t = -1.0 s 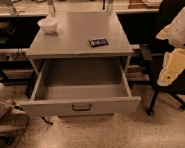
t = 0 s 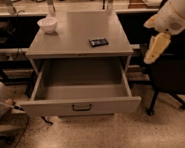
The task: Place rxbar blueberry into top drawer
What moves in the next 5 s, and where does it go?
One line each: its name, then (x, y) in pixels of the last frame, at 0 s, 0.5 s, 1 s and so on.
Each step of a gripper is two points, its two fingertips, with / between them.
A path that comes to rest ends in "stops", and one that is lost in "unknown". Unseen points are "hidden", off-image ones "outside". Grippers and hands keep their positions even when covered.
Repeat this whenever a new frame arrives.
robot gripper with yellow fingers: (147, 62)/(145, 25) (133, 49)/(135, 19) (123, 42)/(127, 16) (116, 39)/(123, 16) (110, 41)/(119, 18) (101, 43)/(110, 22) (92, 47)/(99, 27) (92, 48)/(99, 30) (96, 49)/(101, 34) (96, 47)/(100, 38) (97, 46)/(99, 41)

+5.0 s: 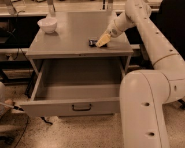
dark blue rxbar snack bar: (98, 43) (98, 43) (100, 42) (103, 37) (102, 39) (104, 46) (101, 62) (93, 74) (87, 75) (87, 74) (88, 75)
robot gripper with yellow fingers: (97, 46)/(99, 41) (97, 46)/(99, 42) (100, 44)/(101, 40) (103, 39)/(104, 35) (102, 41)/(103, 37) (104, 48)/(105, 44) (101, 64)/(101, 60) (92, 75)/(93, 72) (87, 77)/(88, 73) stops

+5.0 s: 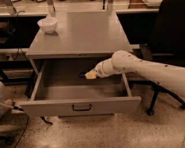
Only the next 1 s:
dark blue rxbar snack bar: (88, 75) (92, 87) (92, 87)
robot gripper with yellow fingers: (87, 77)/(88, 74) (85, 82)/(90, 73) (87, 85)/(94, 73)

